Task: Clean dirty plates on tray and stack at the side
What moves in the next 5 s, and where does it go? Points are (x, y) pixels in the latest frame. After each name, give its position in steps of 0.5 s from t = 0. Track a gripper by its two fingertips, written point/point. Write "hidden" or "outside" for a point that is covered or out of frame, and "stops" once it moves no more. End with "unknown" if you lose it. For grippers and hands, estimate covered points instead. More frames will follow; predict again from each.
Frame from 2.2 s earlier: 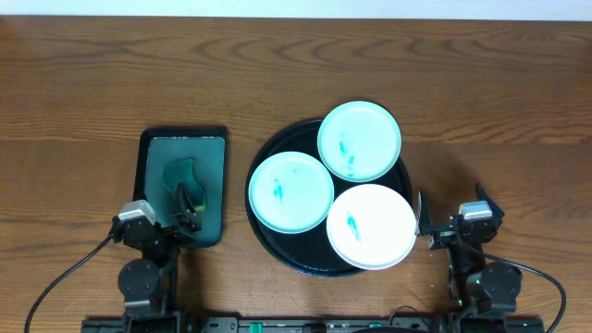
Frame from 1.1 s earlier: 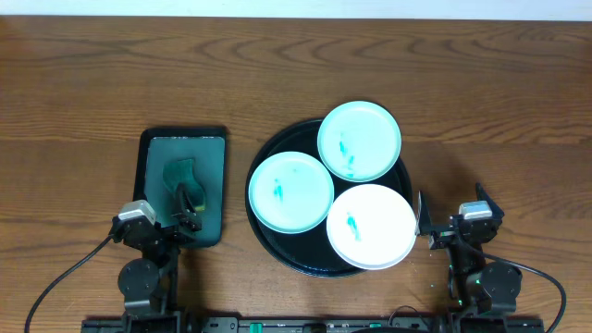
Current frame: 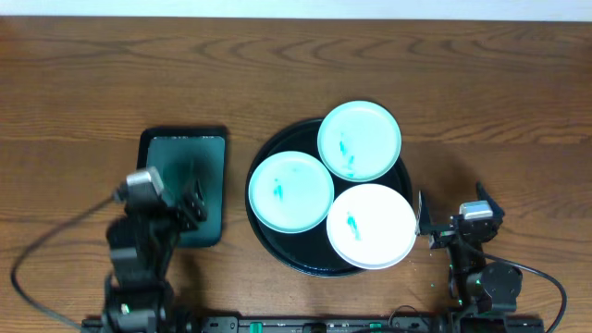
robot's left gripper: (158, 184)/(193, 176) (151, 150)/(188, 137) (151, 150)/(188, 137) (154, 163)/(191, 149) (162, 176)/(197, 163) (162, 175)/(197, 162) (162, 176)/(197, 162) (162, 176)/(197, 162) (162, 176)/(197, 162) (166, 179)/(192, 169) (179, 193)/(197, 186)
robot's right gripper: (421, 192)/(473, 185) (411, 194)/(460, 182) (415, 153)/(463, 138) (350, 176)/(386, 173) (307, 181)/(339, 163) (307, 173)/(344, 158) (310, 178)/(342, 175) (314, 181)/(330, 181) (327, 185)/(327, 185) stops

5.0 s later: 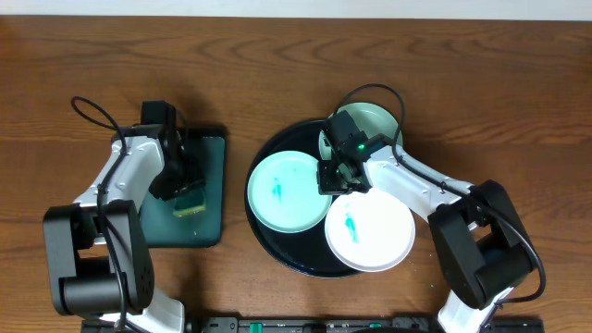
green and yellow sponge: (187, 191) (187, 191) (188, 191) (183, 183) (172, 162) (160, 141) (160, 139) (161, 138) (168, 144) (186, 163) (202, 186)
robot's left gripper: (179, 193)/(197, 186) (178, 188)/(195, 181) (167, 190)/(184, 183) (181, 185)/(184, 184) (175, 165)/(177, 164) (149, 146)/(151, 145) (149, 145)/(152, 145) (149, 144)/(152, 144) (153, 144)/(156, 144) (187, 172)/(189, 171) (194, 184)/(196, 183)

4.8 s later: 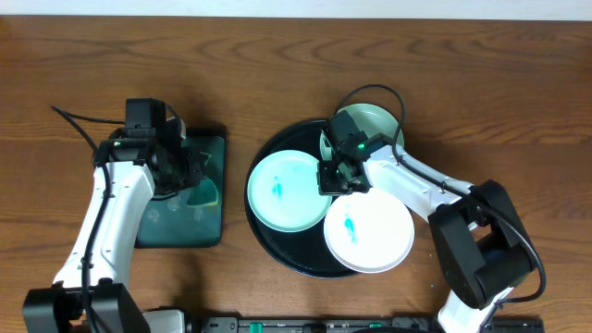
green and yellow sponge: (201, 180) (215, 186) (249, 187) (276, 198) (310, 196) (277, 187) (288, 198) (302, 211) (300, 196) (292, 180) (265, 180)
robot's left gripper: (193, 177)/(195, 176) (194, 185)/(196, 184) (264, 183)/(265, 183) (275, 193)/(276, 192) (316, 190)/(318, 190) (264, 180)/(266, 180) (264, 186)/(266, 186) (311, 206)/(313, 206) (312, 194)/(313, 193) (277, 170)/(279, 170) (247, 173)/(249, 172)

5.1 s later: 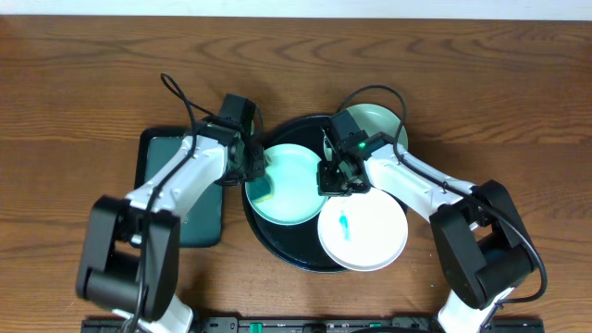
green and yellow sponge: (260, 180) (221, 183) (184, 194) (180, 197) stops
mint green plate: (287, 184) (287, 186) (287, 187) (287, 188) (293, 168) (300, 153) (305, 153) (310, 168) (319, 162) (327, 154) (322, 156)
robot's left gripper: (246, 173)/(248, 173) (199, 166)/(202, 166) (164, 194)/(181, 187) (159, 167)/(195, 155) (176, 169)/(215, 161) stops
robot's right gripper: (327, 190)/(327, 190) (327, 190)/(327, 190) (327, 190)/(327, 190) (326, 189)/(326, 189) (332, 170)/(332, 170) (340, 158)/(340, 158) (347, 145)/(347, 145) (347, 152)/(347, 152) (347, 133)/(347, 133) (337, 136)/(337, 136) (324, 145)/(324, 145)

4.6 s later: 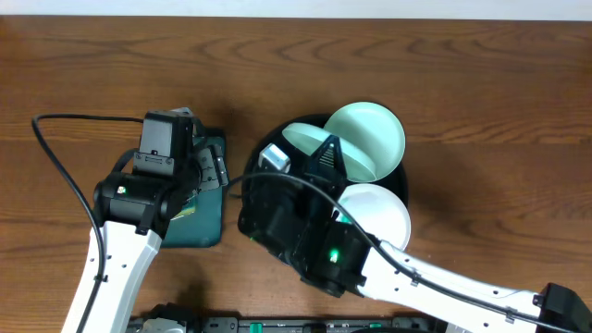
mint green plate: (329, 152) (320, 158) (318, 159) (367, 137) (468, 115) (494, 147) (500, 155) stops
mint green plate: (364, 142) (364, 142) (364, 142) (364, 142) (364, 142) (364, 142) (364, 142) (364, 142) (357, 139) (348, 138) (321, 152)
robot's right gripper: (333, 140)/(333, 140) (322, 148)/(322, 148) (330, 155)/(330, 155) (402, 124)/(402, 124) (526, 145)/(526, 145) (529, 178)/(534, 186) (506, 115)/(540, 140) (418, 116)/(444, 123) (385, 131)/(395, 134) (384, 144)/(384, 144) (355, 150)/(355, 150)

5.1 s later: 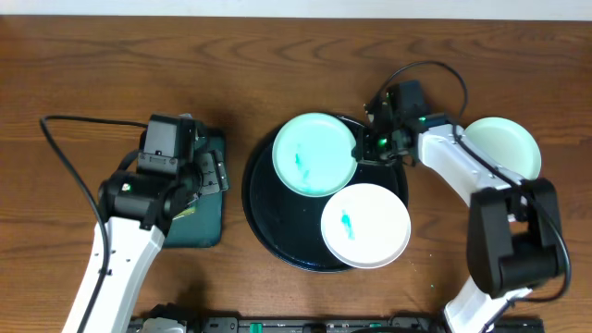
green and yellow sponge: (179, 197) (179, 197) (179, 197) (179, 197) (179, 196) (179, 196) (169, 158) (169, 154) (170, 152) (187, 208) (201, 180)
robot's left gripper: (177, 176)/(216, 168) (176, 181)/(207, 176) (156, 192)/(177, 183) (168, 199)/(185, 192) (169, 193)/(181, 188) (173, 191)/(175, 190) (165, 166)/(167, 165) (161, 157)/(164, 156) (166, 162)/(168, 162) (181, 202)/(183, 201) (197, 170)/(199, 170)

